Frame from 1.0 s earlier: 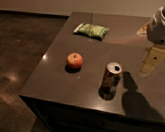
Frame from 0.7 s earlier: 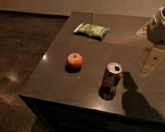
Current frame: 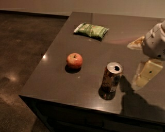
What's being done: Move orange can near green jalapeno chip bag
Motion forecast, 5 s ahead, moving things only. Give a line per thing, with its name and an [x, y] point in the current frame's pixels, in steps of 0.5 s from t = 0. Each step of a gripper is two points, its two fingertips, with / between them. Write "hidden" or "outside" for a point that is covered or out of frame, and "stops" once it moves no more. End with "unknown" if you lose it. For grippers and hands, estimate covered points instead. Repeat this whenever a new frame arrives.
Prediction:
orange soda can: [112, 77] [112, 77] [112, 76] [109, 72] [102, 60] [97, 49] [98, 40] [101, 34] [101, 33] [99, 35] [99, 35]
robot gripper: [128, 46]/[135, 89] [116, 53]/[124, 95] [109, 58]/[114, 89] [105, 59]/[106, 77] [99, 47]/[99, 65] [94, 36]/[92, 52] [96, 29]/[93, 42] [98, 24]/[95, 35] [98, 25]/[96, 35] [97, 26]/[94, 36] [96, 26]/[93, 37]

